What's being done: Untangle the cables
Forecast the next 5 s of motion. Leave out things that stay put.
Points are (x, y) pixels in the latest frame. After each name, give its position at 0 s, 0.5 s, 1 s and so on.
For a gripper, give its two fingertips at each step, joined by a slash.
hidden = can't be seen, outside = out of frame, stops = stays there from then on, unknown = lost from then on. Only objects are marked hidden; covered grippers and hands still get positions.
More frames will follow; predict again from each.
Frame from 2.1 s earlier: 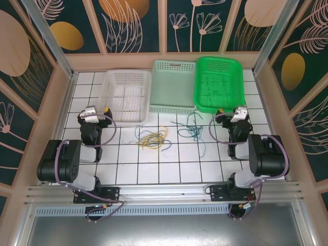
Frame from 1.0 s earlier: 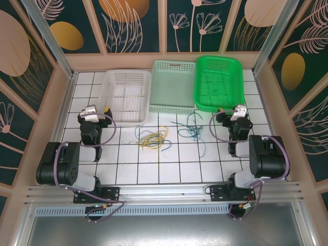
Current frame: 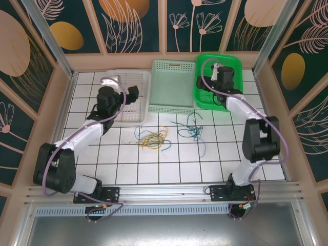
teal green cable: (190, 129) (190, 129) (190, 129) (190, 129) (190, 129) (190, 128) (189, 130) (181, 135) (182, 136) (190, 137) (187, 136)
teal green cable: (193, 127) (193, 127) (193, 127) (193, 127) (193, 127) (193, 127) (190, 129) (182, 134) (184, 136) (191, 137) (188, 135)
light blue cable: (197, 138) (197, 138) (197, 138) (197, 138) (197, 138) (197, 137) (193, 135) (184, 131) (187, 131) (192, 132) (189, 130)
robot's left gripper: (117, 88)/(134, 86) (138, 101)/(152, 102) (136, 103)/(150, 103) (132, 97)/(148, 97) (136, 97)/(152, 99) (137, 99)/(152, 100) (136, 97)/(151, 99) (158, 105)/(169, 113) (170, 120)/(178, 128) (181, 113)/(188, 124) (191, 118)/(195, 125)
robot's right gripper: (200, 80)/(211, 81) (197, 88)/(206, 90) (204, 101)/(214, 103) (198, 104)/(210, 104) (197, 137)/(208, 139) (199, 144)/(204, 145) (193, 133)/(193, 133) (186, 124)/(187, 124) (193, 121)/(193, 121) stops

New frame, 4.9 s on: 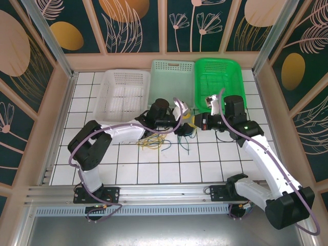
teal green cable: (187, 136) (188, 133) (189, 127) (191, 124) (191, 126) (190, 122) (187, 119) (189, 121) stops
teal green cable: (188, 135) (189, 132) (190, 127) (192, 124) (192, 125) (191, 122) (189, 119) (190, 121) (191, 123) (191, 125) (190, 126)
light blue cable: (189, 131) (189, 128) (189, 121) (191, 117) (191, 118) (189, 114) (187, 111) (188, 113) (189, 115) (190, 116) (183, 110)
robot's left gripper: (190, 116)/(196, 127) (192, 117)/(192, 117) (191, 110)/(191, 110) (195, 107)/(195, 107) (194, 110)/(194, 110) (195, 105)/(195, 105) (192, 100)/(192, 100) (194, 105)/(194, 105) (196, 106)/(196, 106) (196, 108)/(196, 108) (181, 93)/(181, 93)
robot's right gripper: (192, 119)/(192, 119) (195, 117)/(205, 118) (201, 133)/(209, 136) (190, 134)/(201, 135) (190, 132)/(195, 132) (192, 137)/(192, 137) (190, 132)/(201, 131) (190, 134)/(202, 133) (188, 131)/(197, 130) (192, 132)/(192, 132) (196, 137)/(196, 137)

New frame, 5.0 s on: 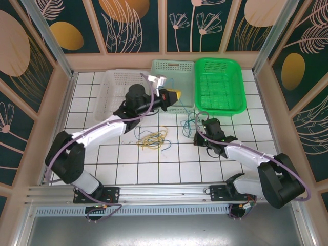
teal green cable: (188, 124) (185, 121) (170, 122) (172, 128) (176, 134) (176, 139) (177, 140) (177, 140) (177, 140) (178, 140) (180, 140)
teal green cable: (190, 126) (188, 124) (173, 122) (175, 127) (178, 134) (178, 138) (180, 137) (181, 137) (181, 137) (182, 138) (184, 140)
light blue cable: (183, 110) (177, 106) (170, 109) (175, 116) (181, 123) (182, 131) (186, 143) stops
robot's left gripper: (180, 93)/(180, 93) (170, 87)/(170, 87) (175, 90)/(175, 90) (179, 94)/(179, 94) (188, 105)/(189, 105) (188, 110)/(194, 112) (162, 112)/(175, 122) (165, 132)/(174, 141) (172, 139)/(178, 148) (176, 141)/(178, 143) (169, 134)/(169, 134)
robot's right gripper: (196, 137)/(196, 137) (198, 139)/(198, 139) (192, 135)/(203, 136) (190, 133)/(203, 134) (196, 132)/(207, 136) (195, 136)/(204, 141) (203, 133)/(212, 139) (196, 130)/(206, 134) (188, 128)/(198, 130) (192, 127)/(192, 127) (204, 136)/(204, 136)

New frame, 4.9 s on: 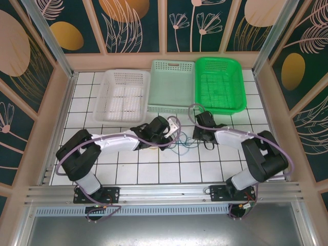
teal green cable: (180, 141) (180, 138) (180, 136) (181, 136) (182, 137) (183, 137) (183, 136) (186, 135) (187, 139) stops
teal green cable: (184, 141) (183, 138) (182, 136) (183, 136) (184, 136) (184, 136) (184, 136) (190, 133) (195, 134) (193, 134) (190, 134)
light blue cable: (186, 145) (187, 143) (188, 142) (190, 143) (191, 143) (192, 143) (192, 143) (195, 143) (199, 145) (199, 147) (198, 148)
robot's left gripper: (170, 138)/(170, 138) (165, 125)/(165, 125) (169, 121)/(170, 121) (174, 125)/(175, 126) (178, 125)/(178, 125) (177, 125)/(178, 126) (178, 125)/(179, 125) (182, 126)/(182, 126) (178, 134)/(178, 134) (175, 130)/(175, 130) (180, 132)/(180, 133)
robot's right gripper: (199, 133)/(199, 133) (223, 133)/(223, 133) (216, 134)/(224, 138) (200, 123)/(213, 125) (186, 131)/(198, 128) (185, 134)/(193, 132) (182, 136)/(190, 133) (191, 130)/(191, 130) (204, 131)/(204, 131) (202, 134)/(202, 134) (198, 132)/(206, 134)

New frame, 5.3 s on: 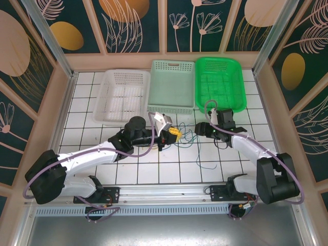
teal green cable: (185, 138) (185, 136) (185, 134) (182, 130) (177, 123) (171, 116) (152, 101) (129, 84) (120, 84) (127, 96) (128, 106)
robot's left gripper: (181, 134)/(181, 134) (185, 134)/(185, 134) (183, 122)/(183, 122) (187, 119)/(187, 119) (181, 113)/(181, 113) (159, 103)/(159, 103) (137, 99)/(137, 99) (114, 74)/(114, 74) (112, 73)/(112, 73) (122, 83)/(122, 83) (122, 97)/(129, 97)
robot's right gripper: (196, 129)/(205, 130) (194, 128)/(203, 129) (191, 133)/(200, 133) (188, 125)/(198, 124) (195, 125)/(195, 125) (201, 130)/(201, 130) (183, 129)/(185, 128) (170, 113)/(183, 110) (188, 115)/(202, 114) (192, 117)/(205, 117) (197, 124)/(210, 125)

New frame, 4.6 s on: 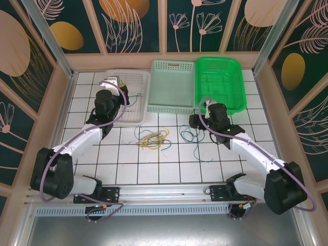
teal green cable: (130, 98) (128, 108) stops
teal green cable: (192, 135) (192, 135) (192, 135) (192, 135) (190, 126) (197, 122) (200, 118) (202, 115) (204, 111) (205, 108) (206, 105)
light blue cable: (196, 145) (196, 145) (196, 145) (196, 145) (193, 139) (195, 139) (195, 139) (196, 139) (196, 139) (197, 136) (198, 132)
robot's left gripper: (124, 85)/(124, 85) (121, 99)/(131, 99) (115, 95)/(132, 94) (116, 97)/(133, 97) (152, 97)/(166, 104) (177, 113)/(184, 122) (184, 119)/(189, 126) (188, 119)/(189, 121) (189, 120)/(189, 120) (189, 115)/(189, 115) (192, 110)/(192, 110)
robot's right gripper: (192, 118)/(206, 118) (197, 125)/(210, 126) (198, 127)/(207, 129) (200, 128)/(200, 128) (198, 116)/(198, 116) (203, 118)/(203, 118) (205, 117)/(205, 117) (205, 118)/(205, 118) (207, 118)/(207, 118) (204, 119)/(214, 120) (199, 123)/(209, 123)

